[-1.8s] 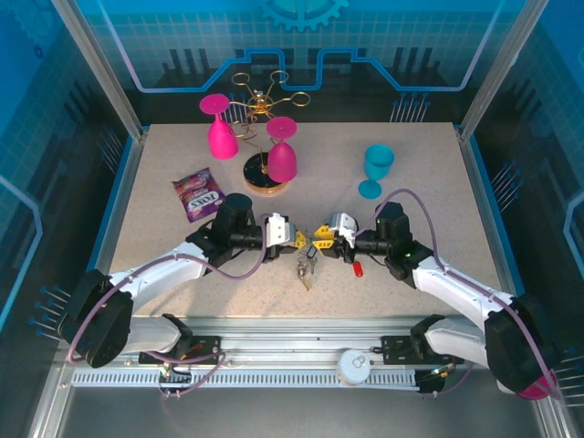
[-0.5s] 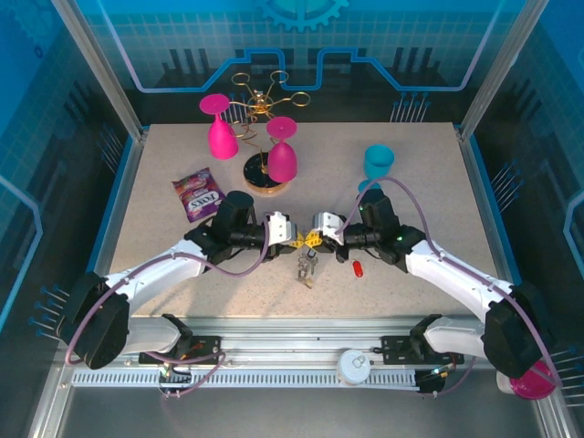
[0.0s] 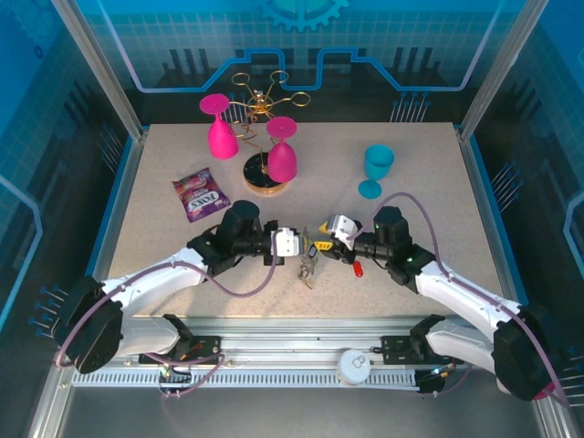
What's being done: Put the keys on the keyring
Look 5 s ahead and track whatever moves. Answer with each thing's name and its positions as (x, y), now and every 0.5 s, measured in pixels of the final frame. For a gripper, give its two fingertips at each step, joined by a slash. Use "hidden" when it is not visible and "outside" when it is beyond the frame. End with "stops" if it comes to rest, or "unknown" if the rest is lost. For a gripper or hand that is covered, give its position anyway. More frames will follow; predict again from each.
metal keyring holder with keys: (307, 255) (307, 253) (307, 252) (308, 249) (301, 249) (296, 251) stops
robot's left gripper: (306, 243)/(306, 244) (306, 237)/(306, 237) (305, 238)/(305, 238) (307, 233)/(307, 233) (298, 235)/(298, 235) (294, 239)/(294, 239) stops
robot's right gripper: (316, 242)/(319, 231) (317, 245)/(320, 235) (334, 230)/(337, 227) (358, 261)/(367, 260) (354, 224)/(363, 218) (355, 252)/(356, 243) (357, 268)/(356, 258) (355, 263)/(355, 256) stops

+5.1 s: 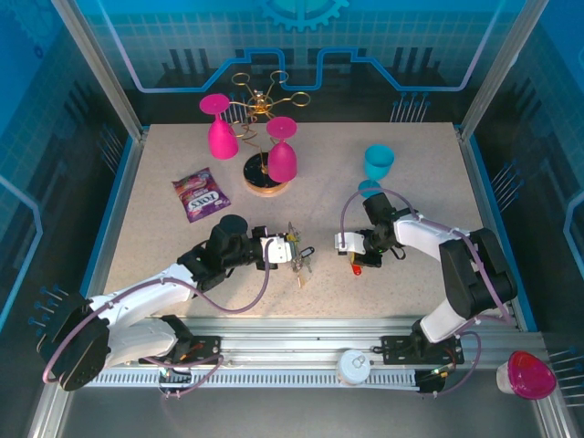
key with red tag: (356, 266) hidden hidden (325, 224) (318, 235) (312, 245) (310, 250) (306, 251) (304, 247) (303, 242) (302, 237)
robot's left gripper: (295, 241)/(295, 241) (295, 241)/(295, 241) (294, 241)/(294, 241) (295, 238)/(295, 238) (296, 234)/(296, 234) (296, 234)/(296, 234) (296, 234)/(296, 235) (297, 236)/(297, 236) (297, 237)/(297, 237) (296, 235)/(296, 235) (295, 228)/(295, 229)
robot's right gripper: (353, 261)/(353, 259) (353, 259)/(353, 259) (342, 231)/(343, 230) (327, 224)/(327, 223) (326, 226)/(326, 226) (315, 234)/(316, 234) (313, 242)/(313, 242) (307, 245)/(308, 244) (305, 240)/(305, 240) (303, 236)/(303, 235) (302, 228)/(302, 227)

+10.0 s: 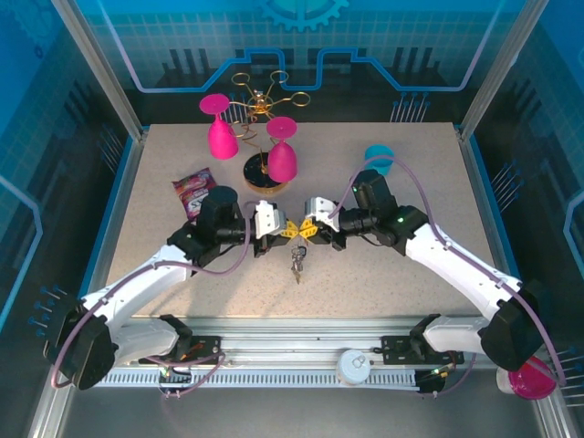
key with black tag: (302, 252) (307, 255) (313, 258) (305, 257) (296, 256) (290, 255) (288, 258) (287, 261) (291, 259) (291, 266) (288, 262)

